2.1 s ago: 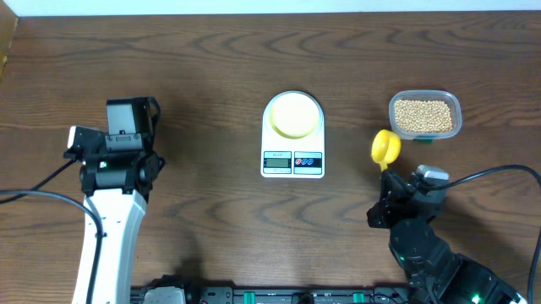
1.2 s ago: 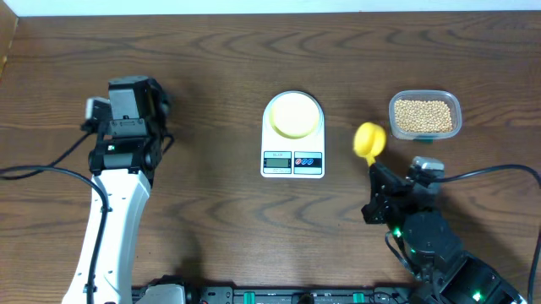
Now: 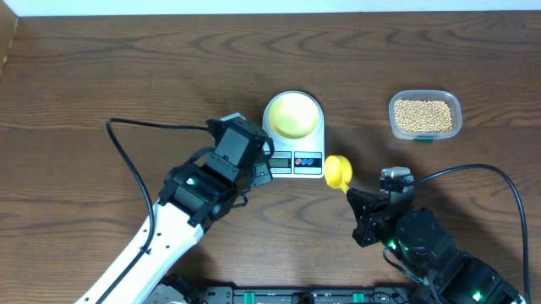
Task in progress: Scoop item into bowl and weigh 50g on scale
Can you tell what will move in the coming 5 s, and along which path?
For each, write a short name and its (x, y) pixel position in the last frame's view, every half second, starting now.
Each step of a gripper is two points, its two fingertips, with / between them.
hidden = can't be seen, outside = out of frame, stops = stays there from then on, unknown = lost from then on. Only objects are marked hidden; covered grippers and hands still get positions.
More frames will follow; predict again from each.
yellow scoop: (339, 174) (351, 168) (362, 163) (369, 164) (369, 165) stops
robot's left gripper: (254, 160)/(256, 160) (252, 159)/(254, 158) (268, 156)/(270, 155) (287, 154)/(288, 154) (294, 156)/(296, 156) (298, 162)/(300, 162) (300, 160)/(301, 160) (300, 160)/(302, 160) (299, 159)/(300, 159) (295, 164)/(296, 164) (274, 138)/(276, 138)
robot's right gripper: (349, 192)/(349, 192) (362, 186)/(362, 186) (368, 183)/(368, 183) (373, 184)/(373, 184) (373, 183)/(373, 183) (374, 186)/(374, 186) stops

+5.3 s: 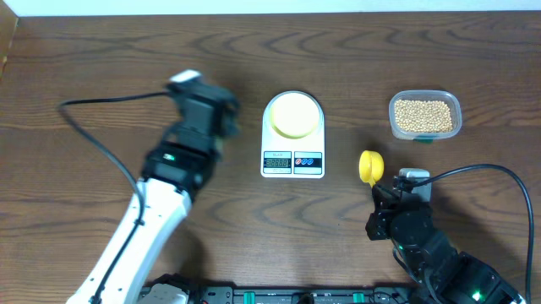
yellow scoop: (371, 169) (373, 173) (374, 177) (376, 181) (364, 191) (343, 196) (321, 193) (320, 192) (318, 191) (319, 192) (323, 194)
robot's left gripper: (200, 106)/(204, 104) (126, 104)/(130, 101) (138, 77)/(141, 74) (249, 92)/(255, 92) (217, 155)/(247, 159) (221, 156)/(260, 181) (223, 149)/(259, 178) (224, 151)/(259, 182) (222, 153)/(251, 187) stops
robot's right gripper: (375, 188)/(375, 188) (371, 198)/(371, 198) (382, 191)/(382, 191) (376, 194)/(376, 194) (364, 207)/(364, 207) (355, 208)/(355, 208) (322, 210)/(322, 210) (322, 210)/(322, 210) (327, 205)/(327, 205) (339, 207)/(339, 207) (339, 206)/(339, 206)

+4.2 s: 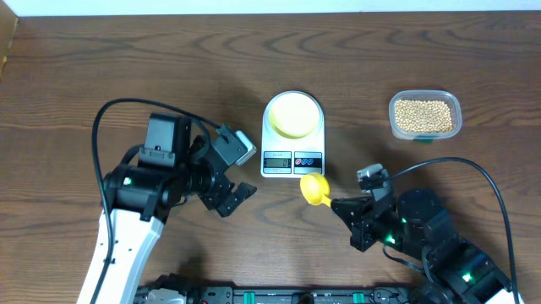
yellow scoop: (317, 191) (321, 193) (325, 195) (327, 195) (328, 194) (330, 194) (337, 191) (348, 185) (358, 179) (366, 176) (380, 172)
robot's right gripper: (333, 204)/(333, 204) (339, 207)/(339, 207) (340, 207)/(340, 207) (342, 208)/(342, 208) (342, 207)/(342, 207) (342, 206)/(342, 206) (355, 207)/(355, 207) (364, 199)/(364, 199) (362, 191)/(362, 191) (369, 189)/(369, 189) (384, 184)/(384, 184)

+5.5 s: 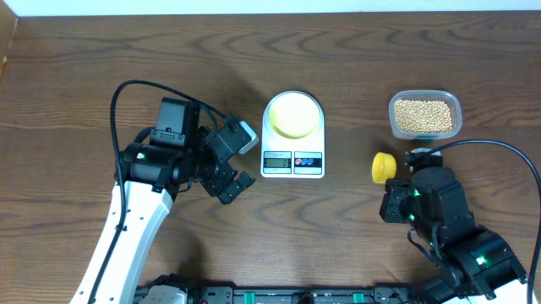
yellow scoop: (385, 170) (395, 168) (396, 174) (396, 176) (401, 172) (423, 158) hidden hidden hidden hidden hidden
robot's right gripper: (389, 183)/(389, 183) (402, 179)/(402, 179) (399, 185)/(399, 185) (398, 186)/(398, 186) (399, 186)/(399, 186) (426, 167)/(426, 167) (435, 133)/(435, 133) (430, 125)/(430, 125) (428, 129)/(428, 129) (425, 127)/(425, 127) (424, 122)/(424, 122)

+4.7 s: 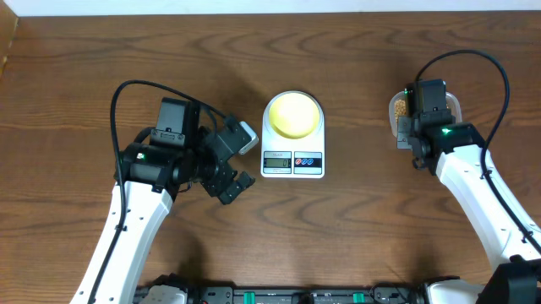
robot's right gripper: (424, 127)/(424, 127) (426, 119)/(426, 119) (425, 123)/(425, 123) (421, 127)/(421, 127) (414, 127)/(414, 127) (413, 127)/(413, 127) (412, 127)/(412, 127) (411, 127)/(411, 127) (409, 127)/(409, 127) (412, 128)/(412, 128) (416, 127)/(416, 127)

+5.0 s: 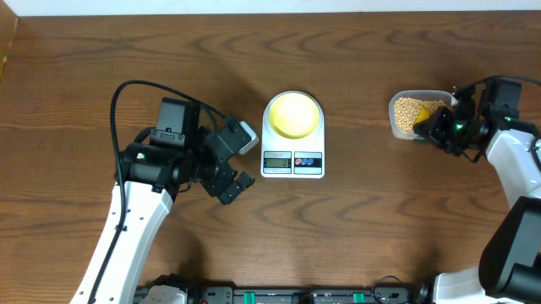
yellow scoop: (424, 117) (425, 118) (429, 118) (429, 119) (429, 119) (424, 118) (419, 117) (427, 116) (431, 113) (424, 107) (395, 110)
robot's right gripper: (416, 127)/(416, 127) (424, 126)/(424, 126) (435, 128)/(435, 128) (434, 130)/(434, 130) (437, 129)/(437, 129) (434, 129)/(434, 129) (432, 128)/(432, 128) (444, 132)/(444, 132) (445, 129)/(445, 129) (444, 123)/(444, 123) (415, 122)/(415, 122)

